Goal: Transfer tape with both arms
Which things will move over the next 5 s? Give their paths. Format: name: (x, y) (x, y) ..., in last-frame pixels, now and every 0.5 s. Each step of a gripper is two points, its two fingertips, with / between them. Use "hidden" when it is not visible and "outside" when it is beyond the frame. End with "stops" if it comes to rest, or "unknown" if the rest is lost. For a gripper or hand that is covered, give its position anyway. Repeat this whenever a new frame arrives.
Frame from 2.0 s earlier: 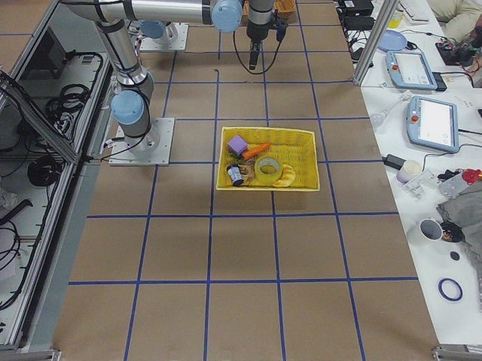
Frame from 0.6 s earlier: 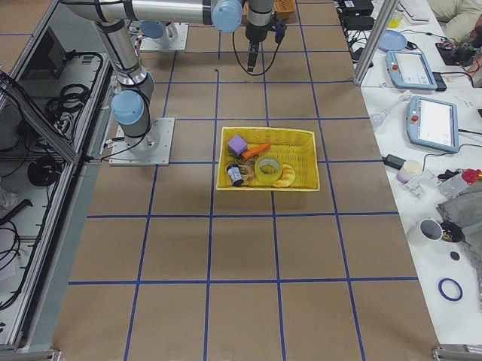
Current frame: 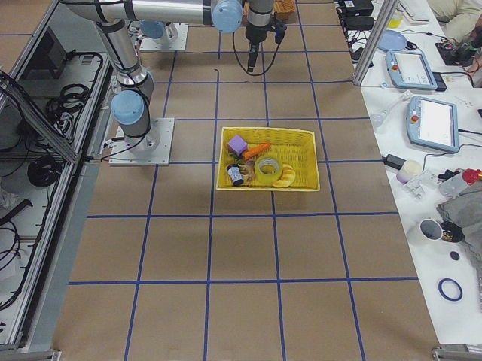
yellow tape roll: (268, 169) (268, 169) (268, 169) (268, 169) (268, 169) (268, 169) (268, 169) (267, 150) (264, 108) (260, 71) (250, 65)
robot's right gripper: (252, 56)/(250, 71) (253, 57)/(250, 72) (261, 68)/(258, 83) (284, 118)/(279, 134) (284, 144)/(278, 159) (275, 151)/(269, 166) (271, 158)/(269, 162) (277, 142)/(276, 146) (279, 91)/(277, 93) (267, 64)/(265, 66) (255, 58)/(253, 60)

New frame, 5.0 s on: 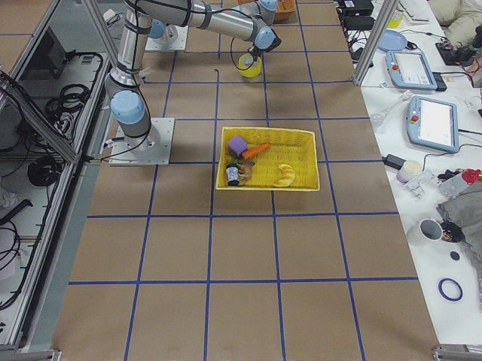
yellow tape roll: (250, 65) (246, 70) (246, 70) (246, 70) (246, 70) (246, 70) (246, 70) (251, 63) (258, 44) (263, 17) hidden
robot's left gripper: outside/(258, 3) outside/(258, 3) outside/(256, 7) (251, 17)/(251, 25) (251, 39)/(251, 47) (249, 54)/(249, 63) (248, 60)/(248, 69) (250, 61)/(251, 63) (261, 37)/(261, 39) (263, 5)/(263, 7) outside
robot's right gripper: (255, 58)/(253, 60) (260, 56)/(252, 61) (276, 61)/(266, 72) (279, 74)/(274, 88) (280, 72)/(275, 87) (280, 69)/(275, 84) (278, 65)/(273, 80) (275, 63)/(270, 78) (268, 64)/(263, 79) stops

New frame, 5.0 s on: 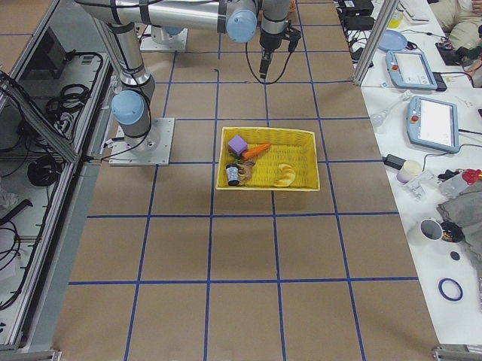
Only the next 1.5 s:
robot's left gripper: outside (257, 4)/(256, 6) outside outside

